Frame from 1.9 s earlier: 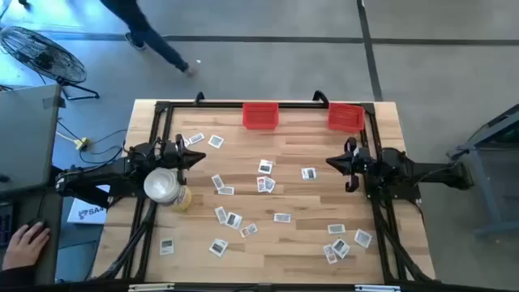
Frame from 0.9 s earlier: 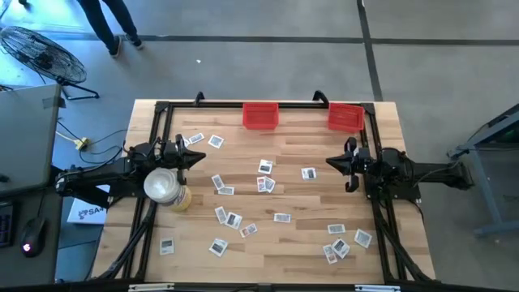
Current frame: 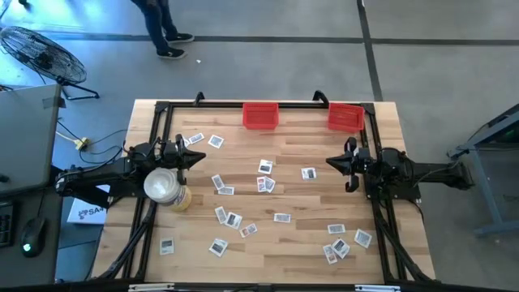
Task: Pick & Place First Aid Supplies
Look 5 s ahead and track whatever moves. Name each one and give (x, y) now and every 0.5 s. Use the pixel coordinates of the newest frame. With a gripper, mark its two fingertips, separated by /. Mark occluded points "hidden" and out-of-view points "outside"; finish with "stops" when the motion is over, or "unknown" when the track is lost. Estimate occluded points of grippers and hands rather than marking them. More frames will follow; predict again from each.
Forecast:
white sachet with dark label: (216, 141) (216, 141) (216, 141) (216, 141) (216, 141) (216, 141) hidden hidden hidden (233, 130) (247, 117)
robot's left gripper: (207, 157)/(207, 157) (206, 156)/(206, 156) (206, 149)/(206, 149) (213, 135)/(213, 135) (211, 131)/(215, 132) (209, 135)/(216, 136) (207, 135)/(214, 136) (210, 138)/(217, 140) (214, 141)/(214, 141) (220, 133)/(220, 133) (243, 109)/(243, 109)

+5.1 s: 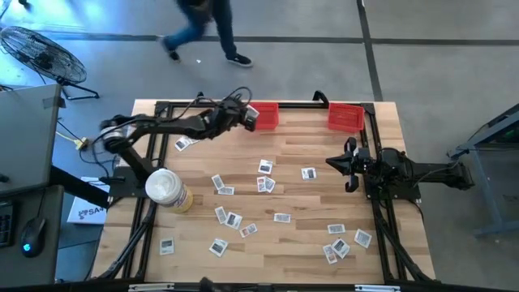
white sachet with dark label: (251, 113) (264, 115) (263, 116) (261, 118) stops
robot's left gripper: (247, 108)/(247, 108) (261, 110)/(261, 110) (257, 110)/(257, 110) (256, 113)/(259, 115) (239, 111)/(246, 115) (204, 135)/(211, 137) (182, 131)/(189, 131) (179, 136)/(186, 135) (185, 139)/(186, 139) (194, 140)/(194, 140) (223, 128)/(223, 128)

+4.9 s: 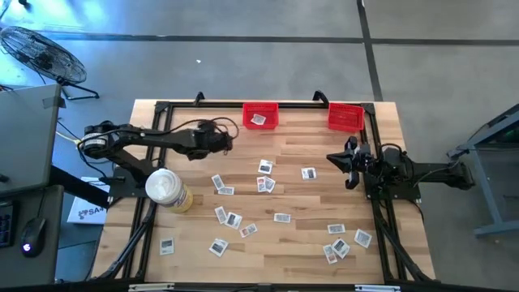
white sachet with dark label: (308, 174) (308, 174) (308, 174) (308, 174) (308, 174) (308, 174) hidden hidden hidden hidden (302, 164)
robot's left gripper: (215, 132)/(215, 132) (247, 112)/(247, 112) (259, 103)/(259, 103) (258, 109)/(258, 109) (247, 106)/(250, 107) (229, 114)/(232, 115) (227, 134)/(229, 136) (223, 146)/(224, 149) stops
robot's right gripper: (327, 157)/(327, 156) (325, 156)/(325, 156) (319, 155)/(319, 155) (317, 149)/(317, 149) (315, 147)/(315, 147) (312, 157)/(312, 157) (309, 167)/(313, 165) (309, 170)/(315, 168) (311, 169)/(317, 167) (310, 170)/(315, 169) (312, 169)/(312, 169)

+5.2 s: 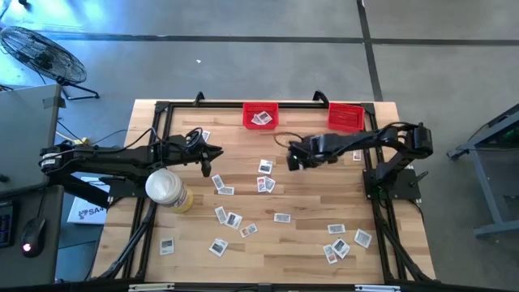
white sachet with dark label: (302, 164) hidden (261, 118) hidden hidden (261, 118) stops
robot's right gripper: (306, 161)/(306, 161) (269, 119)/(269, 119) (262, 112)/(262, 112) (263, 112)/(267, 110) (263, 152)/(266, 147) (276, 162)/(279, 157) (271, 165)/(275, 161) (270, 166)/(274, 163) (268, 161)/(268, 161) (252, 128)/(252, 128) (267, 111)/(267, 111)

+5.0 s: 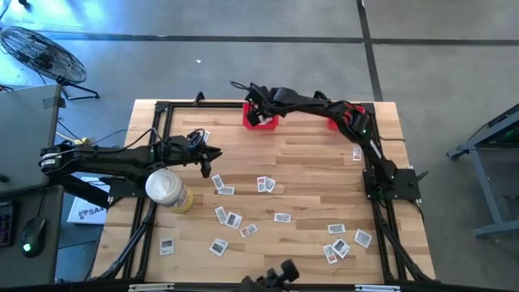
robot's right gripper: (266, 110)/(266, 110) (265, 111)/(268, 110) (250, 149)/(252, 144) (271, 173)/(273, 169) (276, 183)/(279, 180) (274, 184)/(277, 181) (275, 189)/(278, 186) (275, 185)/(276, 184) (275, 179)/(275, 178) (274, 141)/(274, 141) (264, 111)/(264, 111)

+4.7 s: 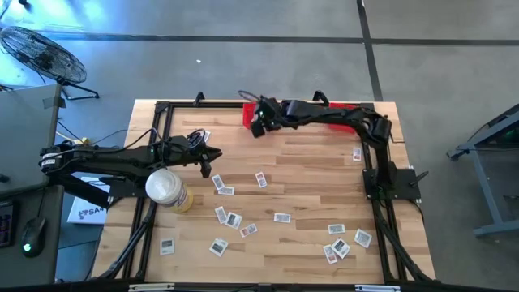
robot's right gripper: (267, 123)/(267, 123) (266, 112)/(266, 112) (268, 112)/(270, 111) (261, 118)/(263, 116) (265, 176)/(265, 170) (262, 188)/(261, 181) (261, 190)/(261, 184) (264, 187)/(263, 184) (262, 183)/(262, 183) (266, 174)/(267, 174) (271, 175)/(272, 170)

